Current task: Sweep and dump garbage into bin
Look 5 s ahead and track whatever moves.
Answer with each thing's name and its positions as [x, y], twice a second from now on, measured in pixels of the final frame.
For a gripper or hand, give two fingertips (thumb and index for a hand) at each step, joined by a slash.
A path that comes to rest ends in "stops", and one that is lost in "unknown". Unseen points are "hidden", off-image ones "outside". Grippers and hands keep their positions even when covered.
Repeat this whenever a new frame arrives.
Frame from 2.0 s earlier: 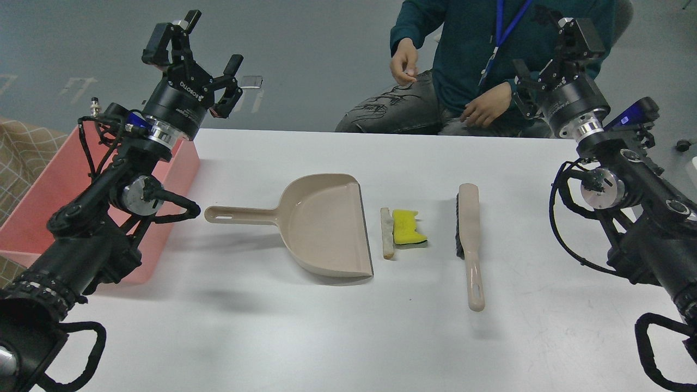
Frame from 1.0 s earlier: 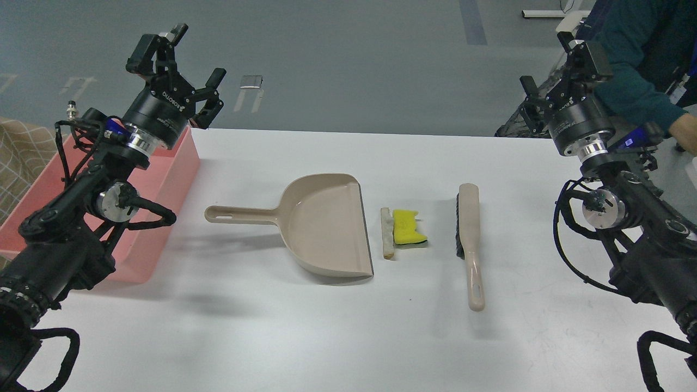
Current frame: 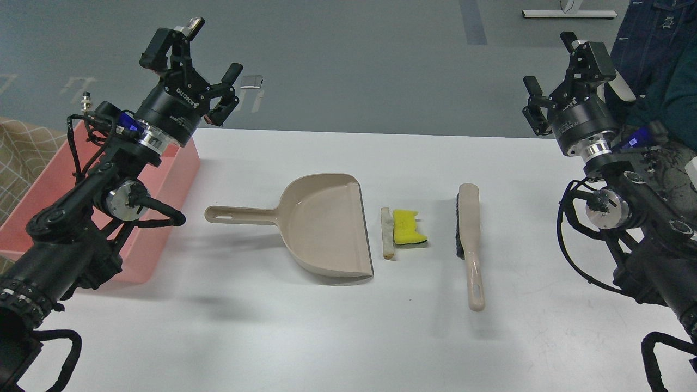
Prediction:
robot's left gripper: [200, 22]/[236, 64] [205, 27]/[238, 70] [208, 28]/[238, 72] [194, 91]/[211, 132] [241, 192]/[235, 217] [238, 205]/[228, 229] [234, 206]/[224, 231] [240, 197]/[231, 222] [245, 206]/[245, 206] [249, 194]/[249, 194] [250, 188]/[250, 188]
robot's right gripper: [566, 35]/[530, 76] [565, 35]/[529, 75] [565, 34]/[528, 75] [564, 35]/[528, 75] [564, 35]/[528, 76] [564, 36]/[528, 77] [563, 36]/[527, 76] [562, 36]/[527, 76] [562, 35]/[526, 76] [584, 29]/[549, 72] [558, 89]/[564, 129]

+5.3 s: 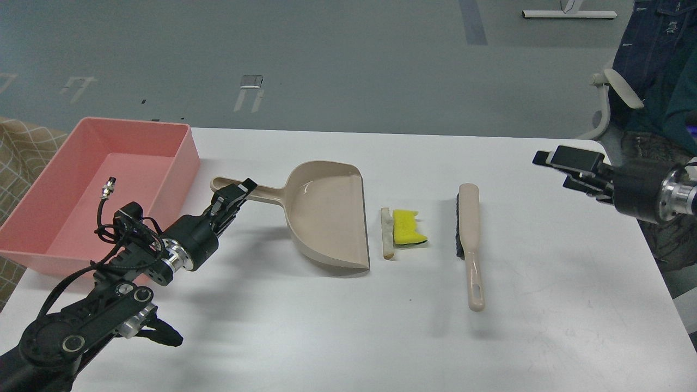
beige hand brush: [469, 240] [469, 240] [469, 240] [469, 240] [472, 234] [486, 227] [507, 243] [501, 255] [474, 264] [410, 253] [367, 232]
yellow sponge piece: [408, 228] [408, 228] [408, 228] [408, 228] [406, 230] [404, 232] [404, 232] [404, 232] [404, 232] [373, 227] [337, 220]
triangular bread slice: [387, 233] [387, 233] [387, 233] [387, 233] [384, 235] [382, 237] [382, 237] [382, 237] [382, 237] [352, 234] [324, 231]
robot's left gripper: [251, 187]/[251, 187] [254, 185]/[254, 185] [255, 185]/[255, 185] [255, 186]/[255, 186] [254, 186]/[254, 186] [252, 186]/[252, 186] [256, 194]/[256, 194] stops
robot's right gripper: [534, 167]/[562, 188] [507, 248]/[543, 255] [472, 270]/[502, 274] [465, 281]/[479, 282] [483, 283]/[483, 283] [501, 273]/[501, 273] [531, 291]/[531, 291] [526, 304]/[526, 304] [484, 313]/[484, 313] [413, 301]/[413, 301] [364, 286]/[364, 286]

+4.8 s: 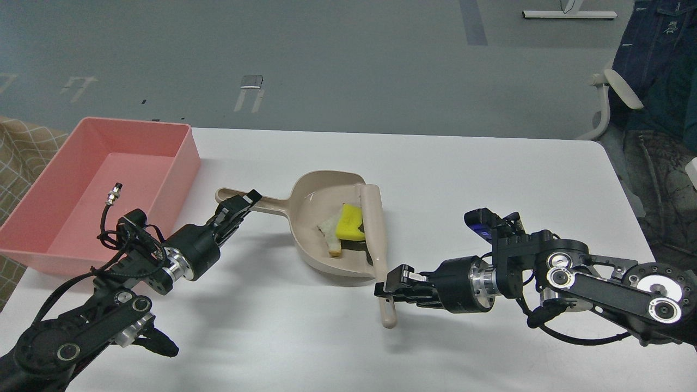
beige dustpan: [316, 220] [315, 213] [309, 174] [221, 93] [72, 98] [38, 115] [8, 70] [134, 26] [293, 126] [311, 179] [312, 215]
beige hand brush: [377, 247] [381, 212] [476, 162] [500, 190] [498, 196] [490, 201] [487, 203] [489, 207] [492, 219] [487, 217] [483, 215]
yellow sponge piece: [352, 223] [331, 212] [340, 180] [252, 94] [115, 104] [139, 159] [155, 179] [155, 179] [155, 179] hidden [155, 179]
triangular bread slice: [331, 232] [319, 223] [311, 184] [224, 105] [86, 111] [105, 155] [111, 185] stops
hand on the left: outside outside outside outside outside [696, 114]/[694, 130] [564, 90]/[552, 98] [536, 72]/[528, 77] outside outside outside
robot's left gripper: [256, 200]/[256, 200] [256, 198]/[256, 198] [242, 170]/[242, 170] [137, 92]/[137, 92] outside outside outside outside [215, 106]/[215, 106] [247, 169]/[247, 169] [255, 187]/[252, 192]
robot's right gripper: [383, 295]/[383, 295] [379, 252]/[379, 252] [474, 209]/[474, 209] [493, 233]/[493, 233] [491, 240]/[491, 240] [481, 245]/[481, 245] [480, 245]/[480, 245] [483, 250]/[483, 250] [487, 262]/[487, 262] [483, 256]/[483, 256] [480, 258]/[480, 258]

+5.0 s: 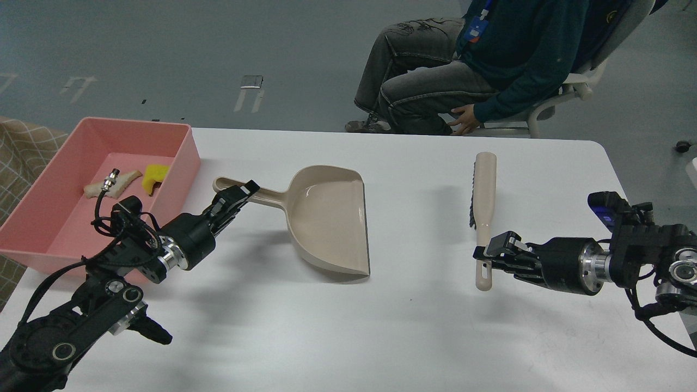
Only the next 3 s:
beige hand brush: [482, 215] [480, 218] [469, 232] [470, 243] stops
hand on the right: [452, 111]/[449, 124] [400, 115]/[396, 130] [357, 126]/[357, 135] [338, 127]/[340, 135] [341, 128]/[345, 135] [344, 124]/[348, 132] [344, 118]/[350, 129]
robot's left gripper: [255, 186]/[251, 194] [259, 193]/[246, 217] [259, 216]/[245, 239] [257, 213]/[247, 237] [251, 226]/[242, 249] [177, 145]/[190, 179] [138, 4]/[171, 50]
robot's right gripper: [480, 258]/[480, 258] [478, 262]/[478, 262] [471, 276]/[471, 276] [467, 281]/[478, 291] [481, 268]/[502, 289] [546, 167]/[568, 197] outside/[577, 40]

